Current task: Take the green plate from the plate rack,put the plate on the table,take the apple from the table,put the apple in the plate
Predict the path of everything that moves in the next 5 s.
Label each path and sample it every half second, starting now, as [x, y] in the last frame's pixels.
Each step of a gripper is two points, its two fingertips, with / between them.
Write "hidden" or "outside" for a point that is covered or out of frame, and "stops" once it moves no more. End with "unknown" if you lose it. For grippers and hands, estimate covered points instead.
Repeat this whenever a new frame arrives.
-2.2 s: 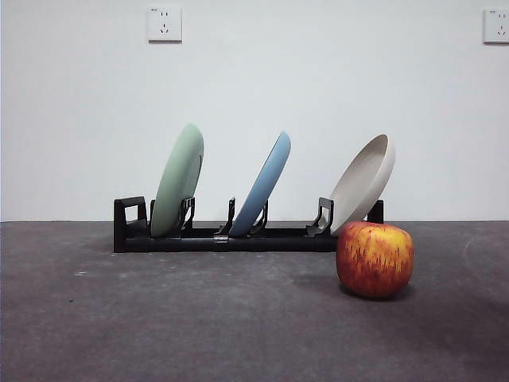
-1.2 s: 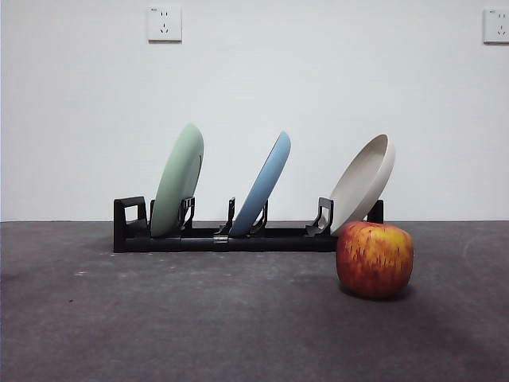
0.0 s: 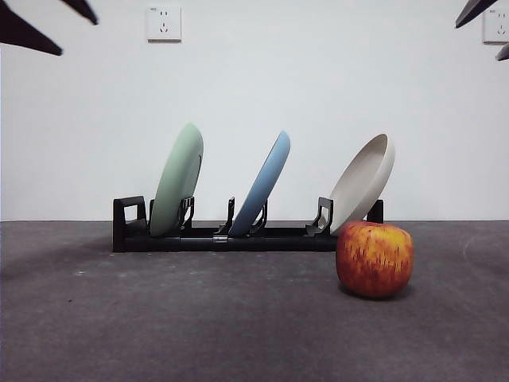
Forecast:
green plate: [177, 180] [177, 180] [177, 181] [178, 168] [178, 76] [152, 30] [190, 171] [196, 267] [195, 281] stops
red-yellow apple: [375, 259] [375, 259] [375, 259] [375, 259] [375, 259] [375, 259] [375, 259] [375, 259] [375, 259] [377, 259] [385, 250]
left gripper: [62, 53]/[97, 23] [133, 63]/[163, 38] [167, 99]/[188, 85] [187, 122]/[199, 118] [192, 45]/[203, 45] outside [239, 152]/[247, 146] [245, 234]/[265, 229] [247, 95]/[305, 89] outside outside
right gripper: [457, 27]/[496, 59] [459, 34]/[500, 66] [460, 36]/[502, 69] [460, 37]/[503, 70] [460, 37]/[503, 70] [460, 36]/[502, 69] [460, 36]/[502, 69] [445, 40]/[493, 76] [379, 80]/[448, 120] [334, 223]/[402, 227] [341, 276]/[411, 263]

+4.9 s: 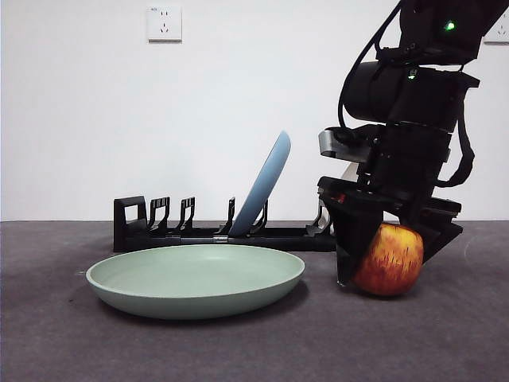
red-yellow apple: [385, 258] [307, 217] [221, 215] [210, 254] stops
left gripper: outside outside outside outside outside outside outside [91, 48]/[98, 40] [87, 90]/[94, 81] [48, 55]/[54, 46] outside
right gripper: [342, 284]/[412, 271] [263, 243]/[333, 233] [176, 241]/[246, 232] [161, 284]/[238, 271] [154, 232]/[239, 230] [172, 96]/[249, 121] [269, 42]/[322, 66] [385, 56]/[397, 67] [426, 121]/[431, 129] [430, 133]/[435, 142] [430, 133]/[435, 142]

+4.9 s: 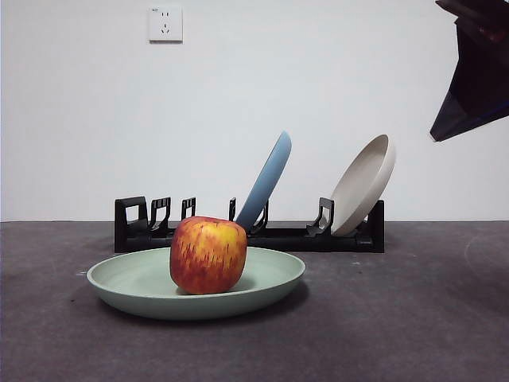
right gripper: [430, 133]/[435, 142] [430, 133]/[435, 142] [433, 130]/[437, 139] [491, 67]/[496, 75] outside outside outside outside outside outside outside

